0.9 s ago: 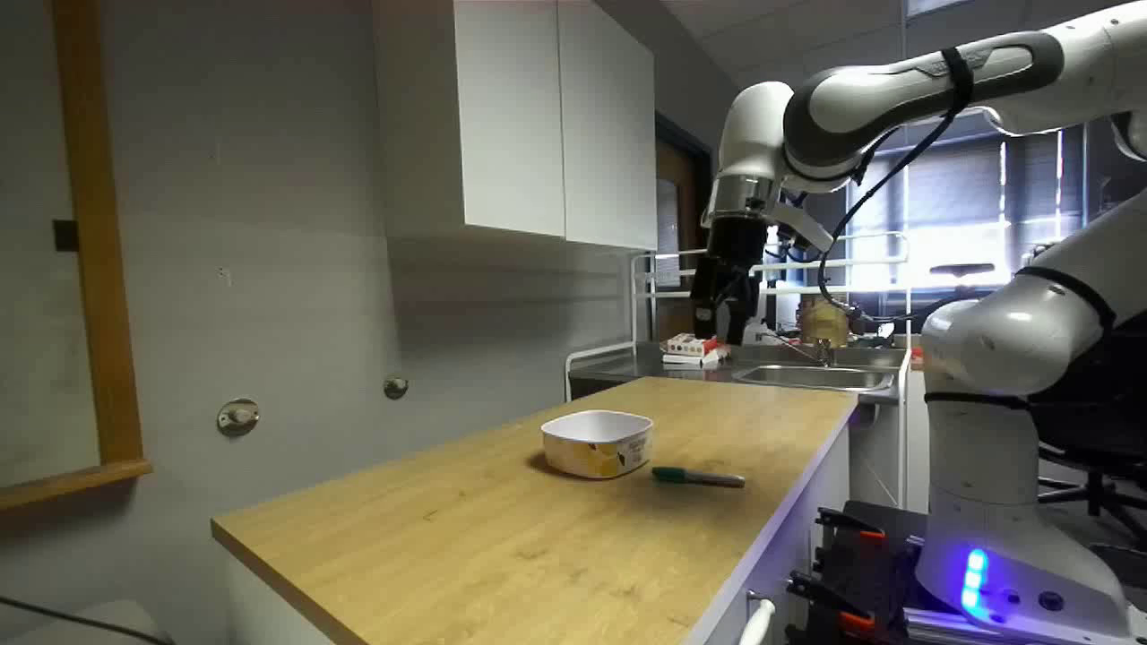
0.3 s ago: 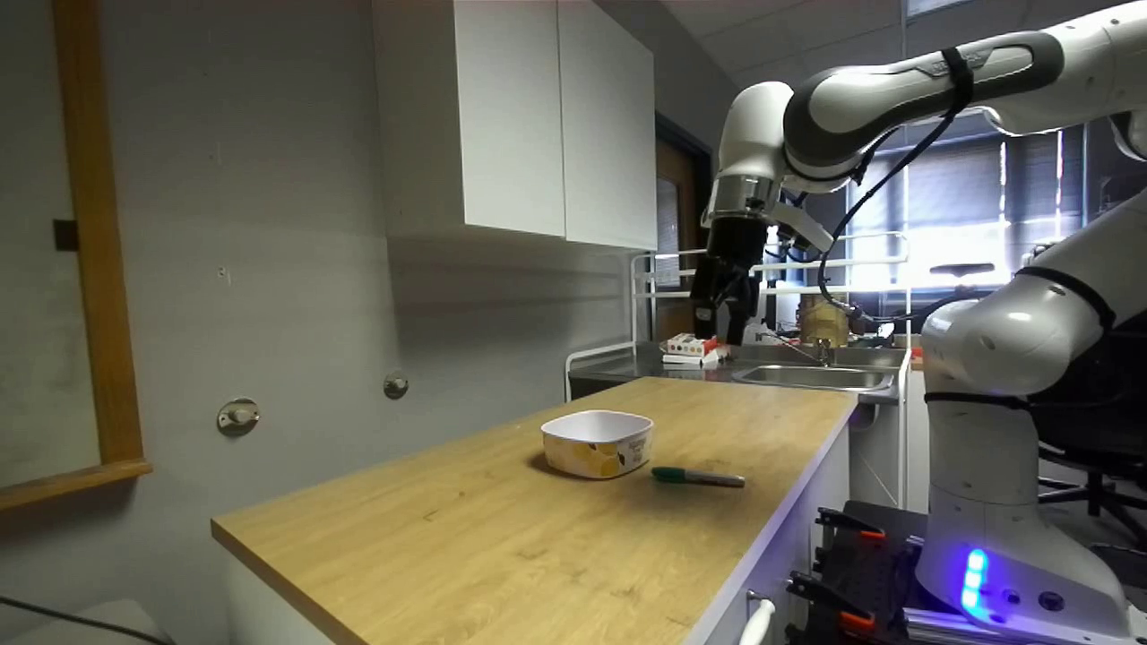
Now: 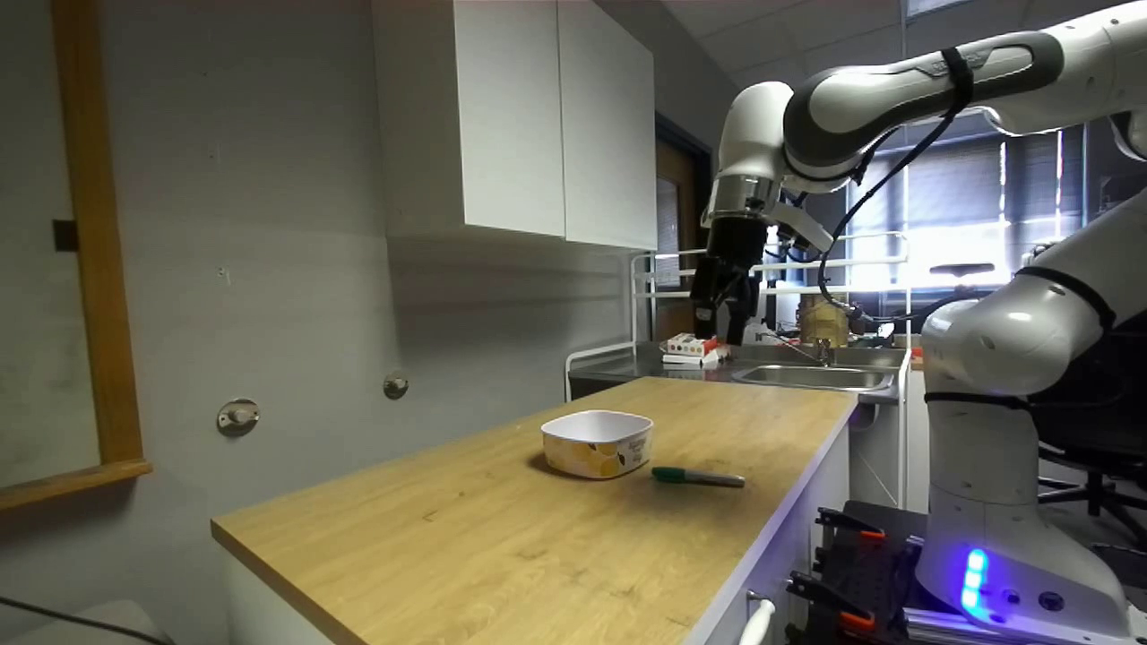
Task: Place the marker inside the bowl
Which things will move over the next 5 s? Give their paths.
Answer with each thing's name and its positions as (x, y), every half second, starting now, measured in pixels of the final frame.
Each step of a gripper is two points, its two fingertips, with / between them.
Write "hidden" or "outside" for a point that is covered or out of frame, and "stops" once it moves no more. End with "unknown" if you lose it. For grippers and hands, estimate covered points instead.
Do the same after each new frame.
marker with green cap: (697, 477) (697, 477) (697, 477) (697, 477) (697, 477) (697, 477) (697, 477) (696, 472) (694, 467) (689, 440) (677, 419)
gripper: (731, 343)/(704, 338) (728, 353)/(699, 350) (733, 395)/(704, 405) (739, 428)/(714, 446) (723, 448)/(699, 468) (705, 456)/(681, 476) (698, 463)/(678, 477) (684, 467)/(678, 471) (682, 466)/(675, 469) (672, 436)/(665, 439) (666, 416)/(659, 418)

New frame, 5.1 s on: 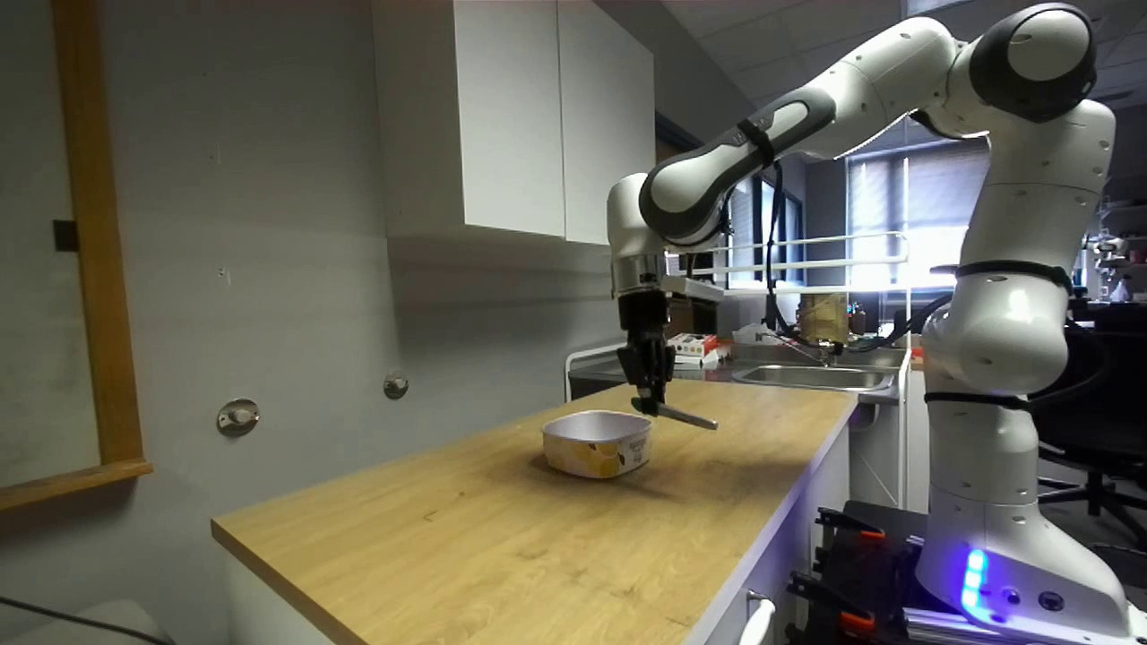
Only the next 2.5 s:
marker with green cap: (674, 414) (641, 396) (612, 380) (607, 388) (613, 414) hidden
gripper: (658, 411)/(651, 412) (620, 386)/(613, 388) (597, 375)/(590, 377) (598, 384)/(590, 387) (605, 411)/(597, 414) (605, 415)/(597, 418)

